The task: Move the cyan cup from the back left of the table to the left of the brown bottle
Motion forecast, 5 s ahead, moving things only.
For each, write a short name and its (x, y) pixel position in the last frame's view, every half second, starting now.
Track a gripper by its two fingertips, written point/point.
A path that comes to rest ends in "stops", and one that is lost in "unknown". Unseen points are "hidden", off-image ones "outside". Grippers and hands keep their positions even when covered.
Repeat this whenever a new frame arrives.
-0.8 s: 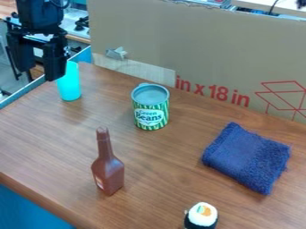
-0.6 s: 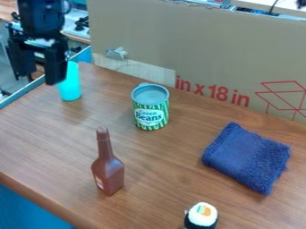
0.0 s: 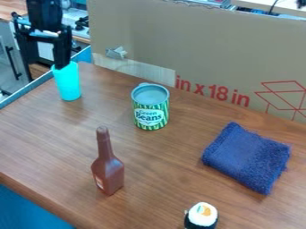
cyan plastic cup: (67, 81) (67, 81) (67, 81) (67, 81) (67, 81) (58, 91) (42, 109) (25, 126) (16, 139) (16, 144) (15, 149)
black robot gripper: (31, 64)/(61, 68) (28, 62)/(57, 62) (33, 65)/(61, 63) (34, 71)/(62, 69) (41, 78)/(66, 75) (38, 89)/(57, 86) (26, 104)/(39, 101) (13, 118)/(21, 117) (5, 130)/(11, 128) (3, 137)/(11, 133) (2, 145)/(11, 138)

